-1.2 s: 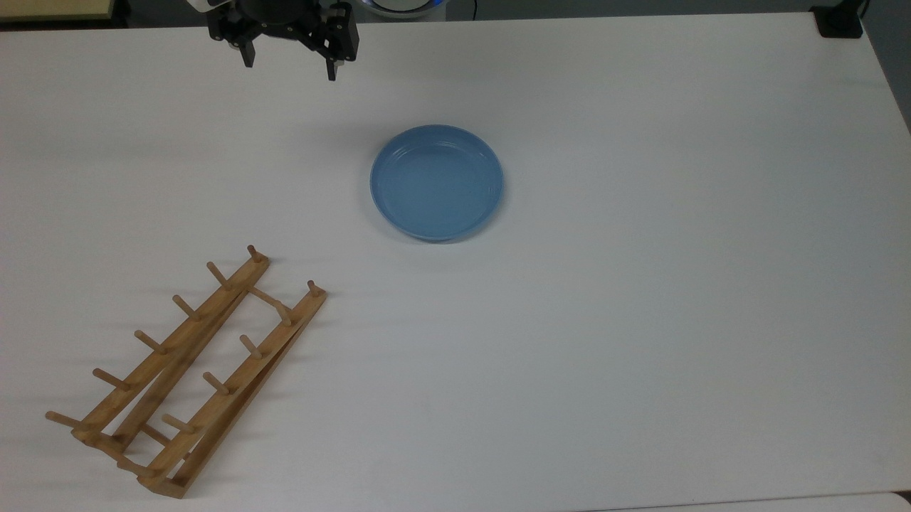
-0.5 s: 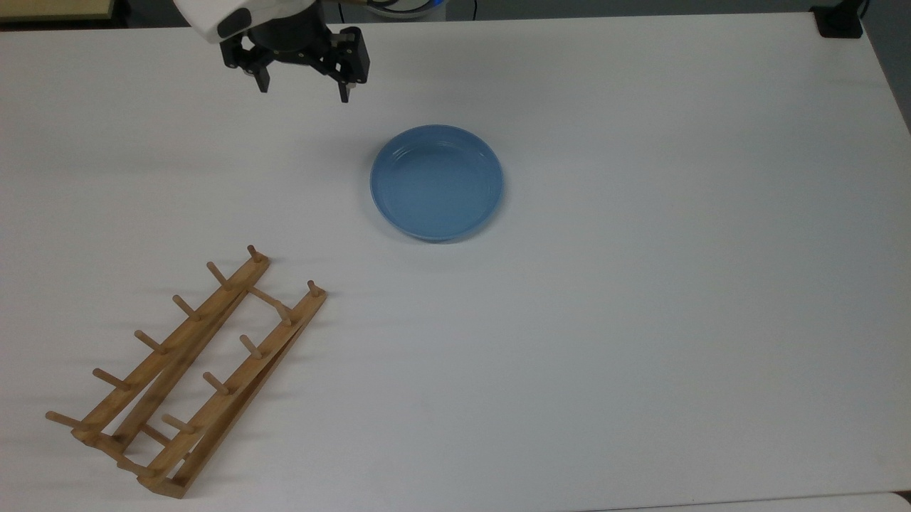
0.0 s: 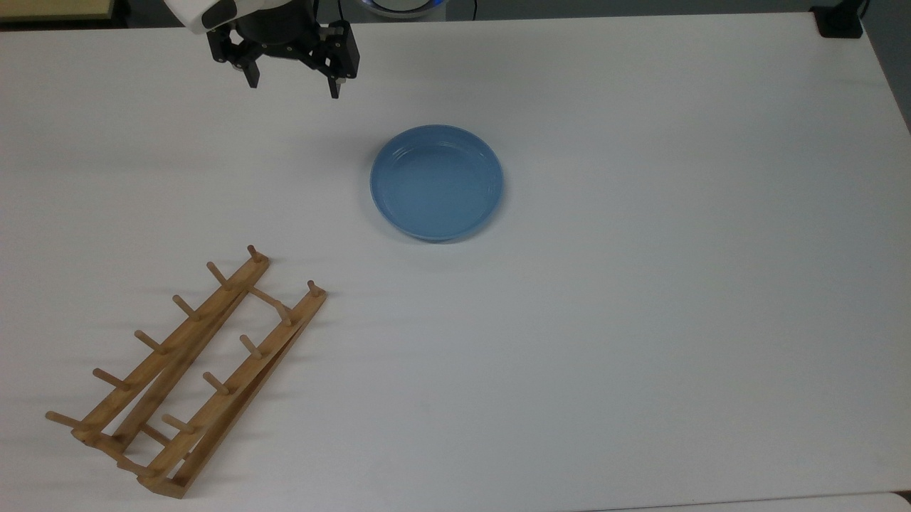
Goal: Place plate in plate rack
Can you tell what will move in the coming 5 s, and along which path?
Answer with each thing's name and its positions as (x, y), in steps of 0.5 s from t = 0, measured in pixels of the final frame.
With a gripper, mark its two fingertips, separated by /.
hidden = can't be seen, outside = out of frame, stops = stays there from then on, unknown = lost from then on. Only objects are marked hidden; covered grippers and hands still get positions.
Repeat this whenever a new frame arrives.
blue plate: (437, 182) (437, 182) (437, 182) (437, 182) (438, 183) (442, 188) (443, 197) (414, 207) (332, 227) (235, 260) (186, 290)
gripper: (258, 83)/(333, 93) (282, 111)/(353, 108) (304, 150)/(365, 140) (351, 196)/(396, 186) (373, 216)/(406, 207) (382, 215)/(395, 211) (384, 214)/(393, 212) (357, 206)/(361, 205) (246, 219)/(251, 219) (118, 231)/(124, 231) (83, 249)/(89, 250)

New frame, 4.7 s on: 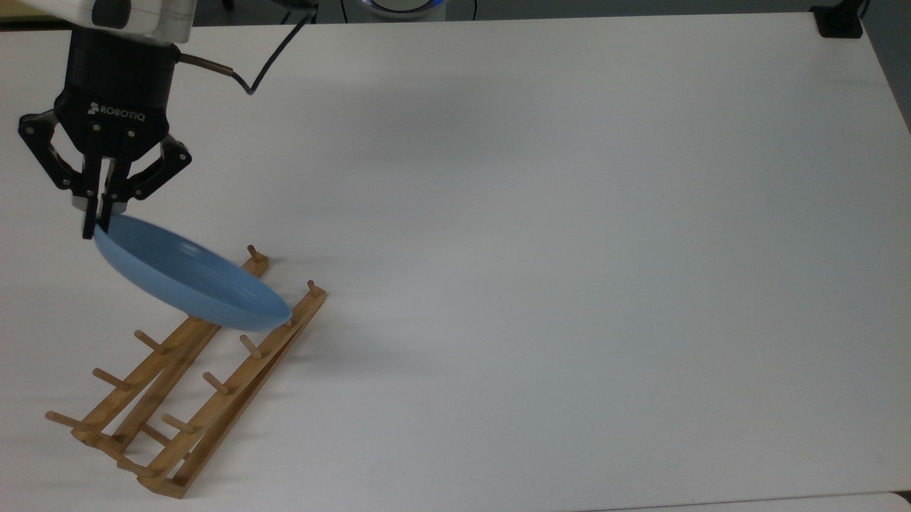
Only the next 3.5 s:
blue plate: (194, 272) (179, 306) (147, 323) (164, 330) (181, 333) stops
gripper: (89, 236)/(95, 236) (78, 266)/(84, 267) (48, 278)/(54, 279) (69, 289)/(75, 290) (98, 294)/(103, 295) (92, 291)/(128, 297) (107, 278)/(192, 299) (290, 226)/(360, 244)

